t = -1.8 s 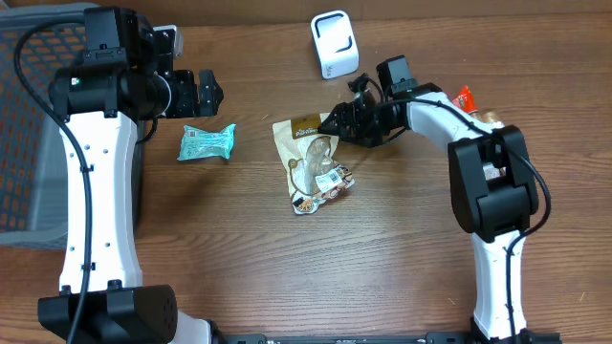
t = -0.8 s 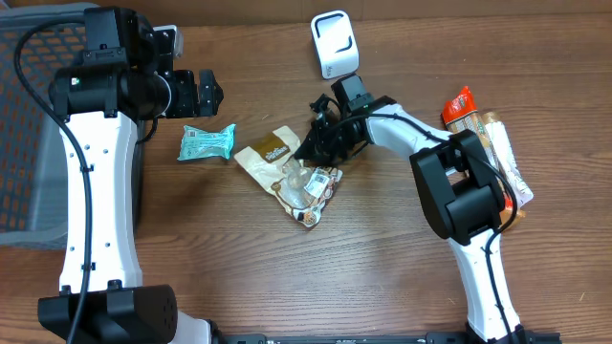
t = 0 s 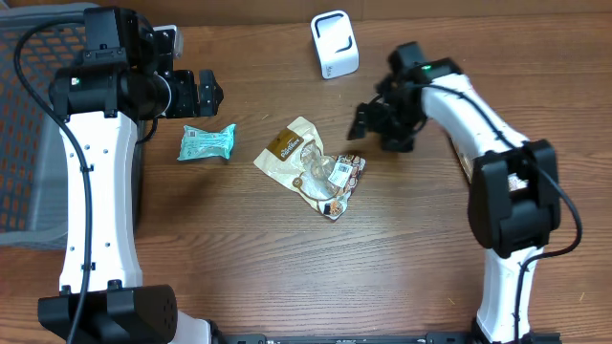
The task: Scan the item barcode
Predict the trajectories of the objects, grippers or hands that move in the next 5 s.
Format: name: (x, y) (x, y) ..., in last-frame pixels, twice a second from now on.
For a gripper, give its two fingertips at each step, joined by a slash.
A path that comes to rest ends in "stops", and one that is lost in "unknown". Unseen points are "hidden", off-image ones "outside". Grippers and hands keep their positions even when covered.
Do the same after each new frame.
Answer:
beige snack pouch: (311, 168) (311, 168) (304, 151) (306, 138) (299, 137) (297, 134) (313, 132) (319, 123) (312, 138) (289, 106) (296, 109)
right gripper: (350, 137)/(386, 148) (332, 164)/(364, 175) (331, 151)/(344, 158) (342, 132)/(350, 138) (306, 148)/(338, 169) (311, 156)/(323, 165) (337, 151)/(344, 157) (339, 144)/(344, 149) (338, 155)/(343, 160) (325, 129)/(331, 134) (328, 128)/(334, 133)

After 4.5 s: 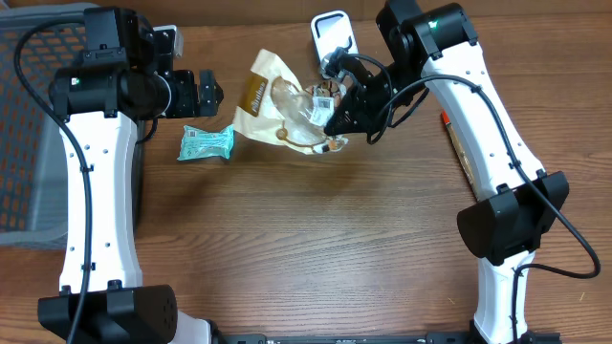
beige snack pouch: (289, 106) (296, 109) (304, 112) (310, 114) hidden hidden (306, 159) (306, 159) (307, 161) (310, 159) (311, 158)
right gripper: (325, 129)/(331, 134) (328, 128)/(334, 133) (331, 126)/(337, 132) (332, 126)/(339, 132) (327, 129)/(335, 135) (321, 131)/(331, 139) (281, 161)/(300, 177) (282, 139)/(315, 152) (283, 162)/(333, 172) (297, 168)/(320, 172) (295, 146)/(311, 151)

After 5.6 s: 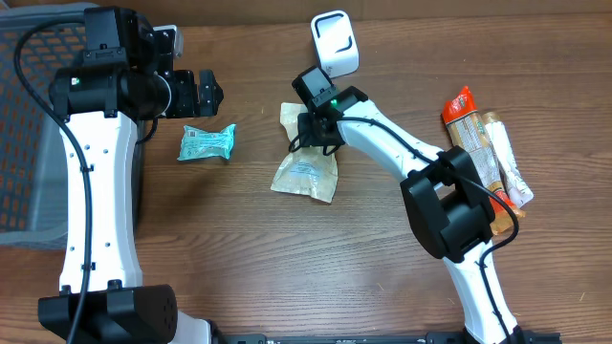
beige snack pouch: (306, 153) (300, 157) (308, 161) (305, 161) (306, 160) (319, 130) (340, 77) (341, 56) (341, 38) stops
right gripper: (303, 140)/(316, 144) (304, 142)/(316, 146) (323, 117)/(352, 122) (279, 168)/(319, 159) (292, 156)/(313, 155) (310, 114)/(319, 118) (329, 55)/(336, 61) (337, 40)/(344, 46) (343, 29)/(351, 33) stops

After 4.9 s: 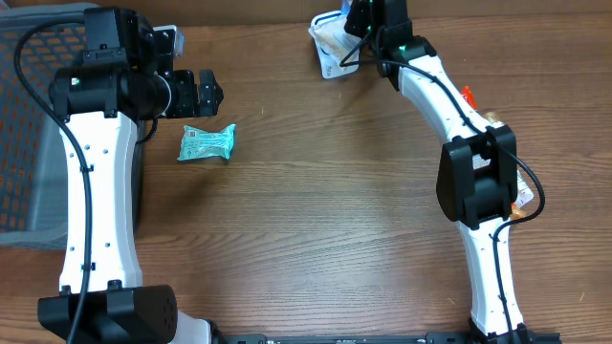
beige snack pouch: (339, 37) (344, 39) (345, 39) (393, 83) (442, 126) (475, 160) (449, 157) (437, 159) stops
white tube with gold cap: (506, 159) (506, 159) (506, 159) (508, 159) (509, 159) (514, 159) (532, 158) hidden (532, 158) stops
right gripper: (345, 29)/(352, 34) (349, 31)/(356, 36) (350, 31)/(357, 36) (394, 67)/(410, 77) (439, 104)/(464, 118) (474, 118)/(507, 138) (471, 40)/(509, 73) (337, 45)/(369, 68) (219, 118)/(237, 135) (211, 141)/(227, 159) (218, 144)/(229, 158)

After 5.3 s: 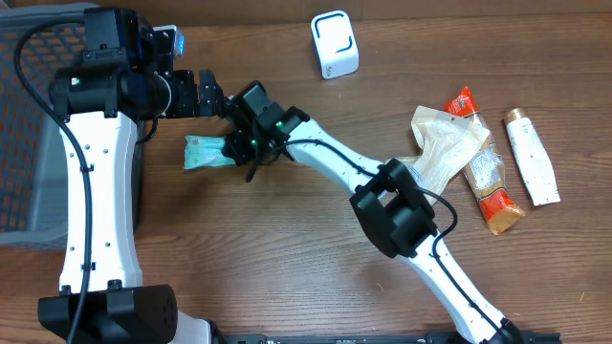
teal packet: (212, 152) (245, 151) (278, 150) (311, 149) (316, 124) (320, 99) (327, 75) hidden hidden (344, 18) (347, 17)
right gripper: (224, 148)/(231, 158) (256, 143)/(271, 151) (288, 139)/(310, 145) (319, 134)/(350, 139) (327, 113)/(347, 118) (334, 91)/(344, 98) (341, 72)/(344, 78) (342, 44)/(348, 48) (338, 19)/(347, 19) (339, 14)/(349, 13) (343, 14)/(353, 12)

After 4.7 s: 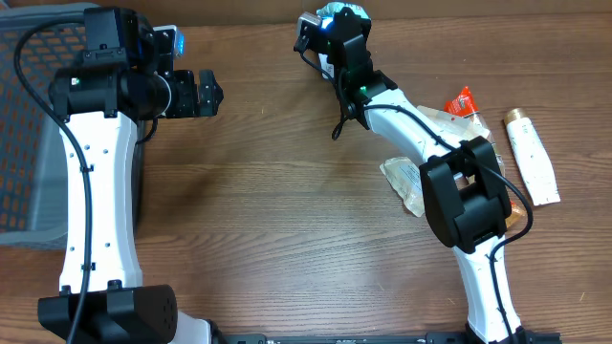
beige snack pouch: (437, 159) (437, 159) (437, 159) (439, 162) (441, 165) (489, 174) stops
teal packet: (343, 16) (350, 18) hidden hidden (412, 147) (475, 149) (450, 151) (442, 151) stops
right gripper: (339, 12)/(349, 11) (346, 15)/(356, 12) (337, 38)/(348, 36) (374, 90)/(385, 90) (411, 141)/(422, 144) (466, 144)/(477, 145) (475, 112)/(503, 121) (487, 94)/(524, 108) (497, 105)/(528, 118) (495, 81)/(542, 92) (487, 95)/(554, 99)

